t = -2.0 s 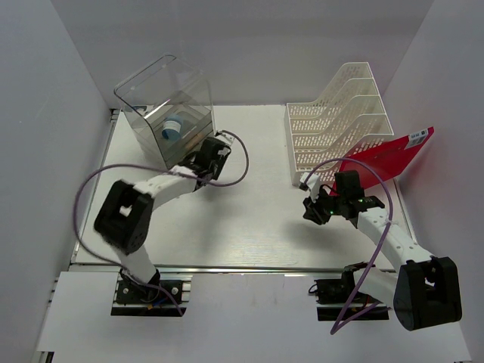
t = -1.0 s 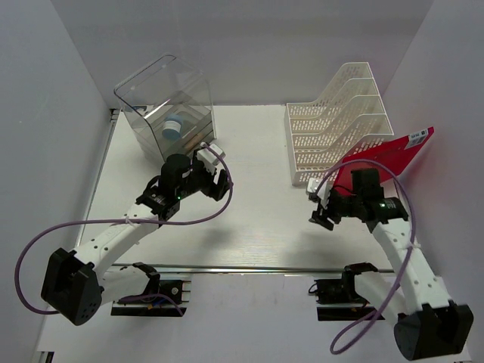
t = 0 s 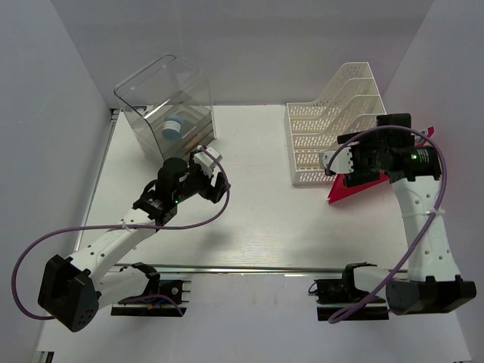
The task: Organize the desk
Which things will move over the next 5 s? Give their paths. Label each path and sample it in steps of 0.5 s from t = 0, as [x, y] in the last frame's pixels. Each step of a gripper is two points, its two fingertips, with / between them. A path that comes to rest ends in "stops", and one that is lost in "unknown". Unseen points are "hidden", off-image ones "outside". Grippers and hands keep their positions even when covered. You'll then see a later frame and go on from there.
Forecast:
red clipboard folder: [377, 163] [377, 163] [377, 163] [376, 165] [380, 171] [375, 177] [355, 178] [324, 172] [303, 176] [284, 181] [281, 190]
robot's left gripper: [215, 171]/[230, 185] [215, 171]/[230, 185] [215, 170]/[231, 184] [216, 169]/[231, 183] [216, 169]/[232, 183] [217, 169]/[232, 183] [218, 172]/[233, 188] [221, 174]/[235, 193] [224, 181]/[235, 203] [236, 166]/[245, 187] [253, 183]/[253, 190]
robot's right gripper: [358, 169]/[355, 141] [359, 172]/[353, 146] [353, 174]/[347, 149] [353, 181]/[349, 161] [360, 173]/[360, 169] [359, 179]/[358, 178] [333, 187]/[333, 187] [315, 167]/[315, 167] [308, 161]/[308, 161] [305, 163]/[305, 163] [301, 170]/[301, 170]

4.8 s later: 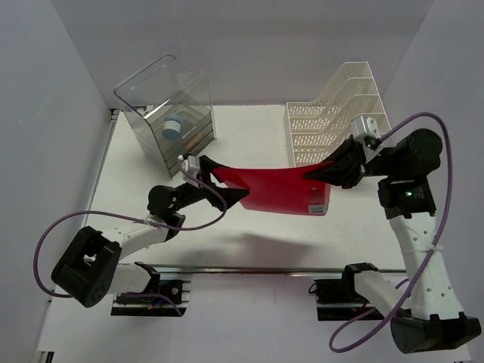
red clipboard folder: [279, 189] [283, 191] [280, 180] [276, 149] [286, 115] [315, 114] [332, 109] [332, 118] [334, 113] [335, 121] [331, 130]
robot's left gripper: [245, 172]/[249, 190] [257, 194]/[257, 194] [255, 188]/[255, 188] [246, 167]/[246, 167] [264, 129]/[264, 129] [293, 122]/[293, 122] [305, 117]/[305, 117] [309, 124]/[309, 124] [312, 118]/[312, 118] [313, 127]/[313, 127] [311, 129]/[316, 142]
robot's right gripper: [301, 172]/[301, 172] [303, 171]/[303, 171] [302, 163]/[305, 133] [322, 153]/[341, 135] [310, 207]/[310, 207] [308, 220]/[308, 220] [309, 219]/[309, 219] stops

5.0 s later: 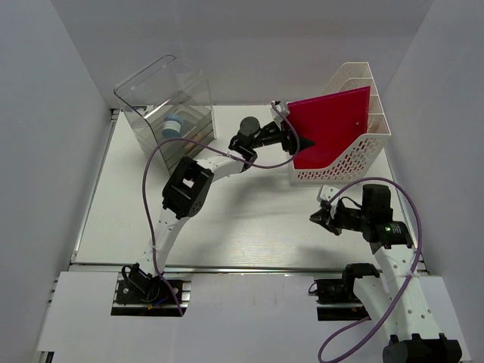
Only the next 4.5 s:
red clipboard folder: [330, 129] [332, 134] [334, 138] [334, 140] [334, 140] [333, 134] [340, 133] [340, 137] [337, 138] [336, 138]
robot's left gripper: [310, 131]/[315, 143] [320, 96]/[324, 106] [312, 102]/[321, 120] [288, 98]/[302, 120] [288, 116]/[300, 134] [301, 133]/[301, 133] [312, 125]/[312, 125] [313, 134]/[313, 134] [304, 129]/[312, 146] [265, 113]/[282, 131]
robot's right gripper: [310, 218]/[310, 216] [312, 218]/[313, 214] [314, 216]/[315, 213] [313, 217]/[315, 213] [313, 217]/[315, 212] [314, 217]/[315, 213] [314, 217]/[315, 213] [314, 217]/[315, 213] [313, 218]/[316, 212] [310, 222]/[322, 201]

